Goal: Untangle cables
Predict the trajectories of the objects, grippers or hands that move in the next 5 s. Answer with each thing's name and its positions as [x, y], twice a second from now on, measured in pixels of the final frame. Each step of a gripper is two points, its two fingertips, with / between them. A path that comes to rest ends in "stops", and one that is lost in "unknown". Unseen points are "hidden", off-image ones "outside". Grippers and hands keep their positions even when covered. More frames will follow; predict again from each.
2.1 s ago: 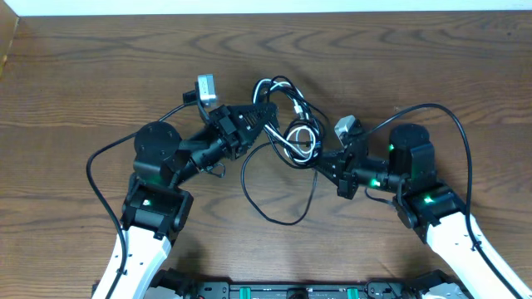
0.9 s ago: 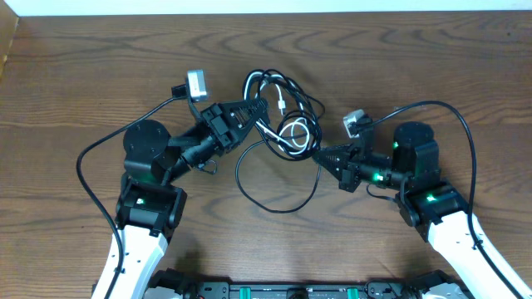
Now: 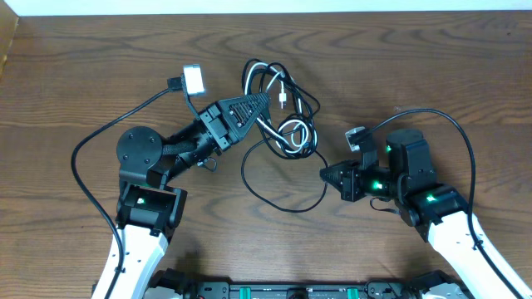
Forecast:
black cable: [284, 128] [283, 124] [285, 124] [290, 125] [297, 126] [302, 126] [297, 127] [289, 137] [296, 154] [297, 168] [298, 172]
white cable: [280, 112] [280, 109] [285, 112] [289, 115] [293, 118] [294, 120] [293, 120] [295, 129] [301, 151] [302, 165] [301, 169]
robot's left gripper: [265, 95]/[265, 95] [268, 100]/[269, 100] [275, 112]/[276, 113] [277, 116]/[277, 117] [277, 118]/[278, 120] [277, 119]/[278, 120] [277, 119]/[278, 120] [278, 119]/[278, 120] [285, 152]/[285, 154] [287, 166]/[286, 167] [286, 169]/[286, 170]
robot's right gripper: [322, 173]/[322, 173] [320, 163]/[320, 163] [313, 150]/[313, 150] [326, 146]/[326, 146] [346, 140]/[346, 140] [359, 144]/[359, 144] [360, 145]/[364, 147] [351, 145]/[360, 146] [341, 149]/[347, 134] [336, 154]/[340, 133] [336, 153]/[340, 133]

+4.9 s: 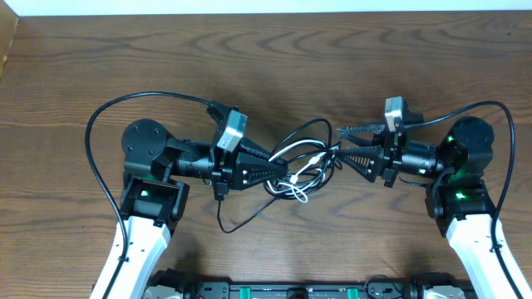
robot's right gripper: [337, 152]/[340, 134] [342, 149]/[347, 130] [342, 151]/[347, 132] [331, 161]/[334, 142] [334, 141]/[334, 141] [344, 138]/[345, 138] [336, 143]/[355, 138] [334, 143]/[357, 138] [334, 143]/[357, 139] [334, 147]/[356, 144] [331, 153]/[354, 151]

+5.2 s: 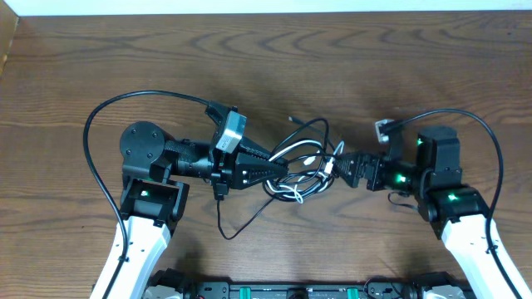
black cable: [296, 170] [291, 171] [285, 170] [279, 167] [272, 163] [264, 159] [259, 139] [268, 138] [280, 146] [284, 159] [285, 159]
white cable: [303, 171] [299, 173] [290, 171] [285, 169] [276, 164] [263, 155] [259, 133] [268, 135] [279, 145] [284, 160] [284, 161]
robot's left gripper: [286, 168]/[286, 170] [284, 165]/[284, 167] [270, 152]/[270, 154] [259, 143]/[259, 145] [251, 139]/[251, 141] [255, 140]/[255, 142] [247, 110]/[248, 111] [251, 99]/[251, 99] [279, 128]/[280, 129] [284, 159]/[283, 160] [284, 160]/[283, 162]
robot's right gripper: [329, 162]/[352, 163] [328, 172]/[350, 177] [334, 183]/[359, 196] [333, 191]/[359, 208] [340, 193]/[368, 214] [334, 166]/[358, 180] [320, 168]/[333, 156] [311, 180]/[321, 152] [313, 155]/[329, 132] [314, 141]/[330, 118] [321, 134]/[337, 116]

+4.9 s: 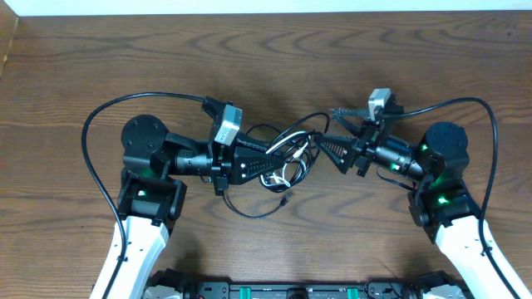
black cable: [284, 159] [290, 160] [292, 161] [293, 163] [294, 171] [301, 178] [310, 172] [320, 160] [332, 150] [321, 179] [317, 191]
white cable: [284, 160] [285, 161] [284, 161] [284, 161] [288, 167] [296, 174] [308, 167] [322, 153] [336, 140] [314, 183] [302, 195]
robot's left gripper: [284, 160]/[283, 162] [284, 155]/[284, 157] [283, 146]/[283, 148] [283, 143]/[283, 145] [291, 150]/[292, 152] [299, 157]/[299, 159] [305, 153]/[306, 168] [305, 142]/[307, 179] [305, 141]/[307, 179] [302, 132]/[309, 169] [302, 133]/[309, 166]
robot's right gripper: [317, 136]/[332, 115] [331, 134]/[349, 122] [326, 145]/[340, 130] [325, 149]/[335, 126] [317, 162]/[323, 133] [314, 162]/[318, 139] [315, 149]/[315, 149] [354, 119]/[354, 119] [361, 118]/[361, 118] [355, 135]/[357, 124] [354, 146]/[355, 130]

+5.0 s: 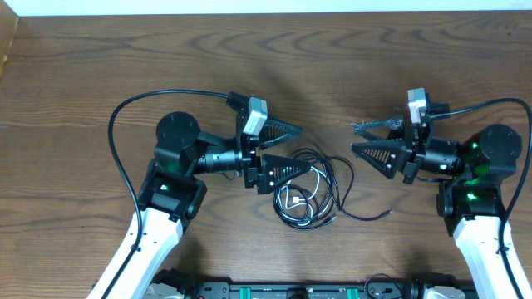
white cable: [302, 195] [302, 195] [302, 195] [302, 195] [302, 195] [302, 196] [302, 196] [304, 195] [309, 197] [309, 190] [309, 182]
robot's left gripper: [302, 133]/[309, 166] [257, 173]/[284, 177] [240, 193]/[273, 194] [253, 213]/[287, 212] [256, 212]/[289, 205] [260, 211]/[288, 205] [264, 222]/[292, 218] [275, 209]/[299, 205] [282, 210]/[292, 208] [285, 205]/[287, 205] [285, 172]/[287, 174]
robot's right gripper: [354, 146]/[355, 130] [352, 145]/[355, 128] [353, 134]/[360, 124] [355, 128]/[366, 125] [356, 125]/[368, 123] [356, 125]/[368, 123] [356, 125]/[369, 123] [356, 126]/[368, 124] [355, 126]/[368, 124] [355, 126]/[368, 124] [352, 133]/[363, 123]

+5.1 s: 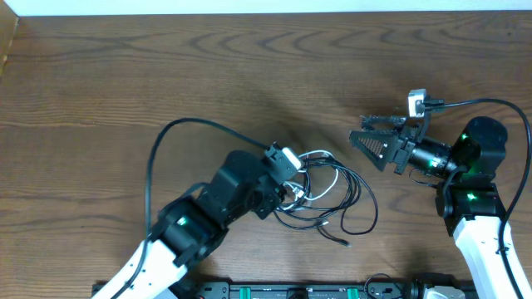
black cable: [325, 195] [325, 184] [328, 185] [323, 186] [324, 177] [328, 163] [329, 156] [329, 160] [329, 161] [327, 167] [326, 171]
white cable: [308, 180] [313, 166] [311, 172] [315, 179] [318, 164] [321, 144] [323, 136] [325, 140] [322, 143] [315, 148] [309, 152]
robot's left gripper: [284, 170]/[286, 172] [292, 154]/[294, 156] [305, 153]/[306, 155] [309, 150]/[311, 152] [282, 123]/[304, 150] [249, 128]/[288, 153] [258, 139]/[298, 151] [269, 136]/[309, 142] [291, 140]/[307, 143] [297, 141]/[299, 142] [290, 146]/[292, 147]
robot's right gripper: [352, 135]/[361, 122] [331, 160]/[334, 136] [321, 164]/[326, 143] [319, 158]/[320, 157] [329, 147]/[329, 147] [343, 131]/[343, 131] [344, 126]/[344, 126] [342, 134]/[342, 134] [338, 134]/[338, 134] [336, 143]/[340, 122] [337, 148]/[345, 115]

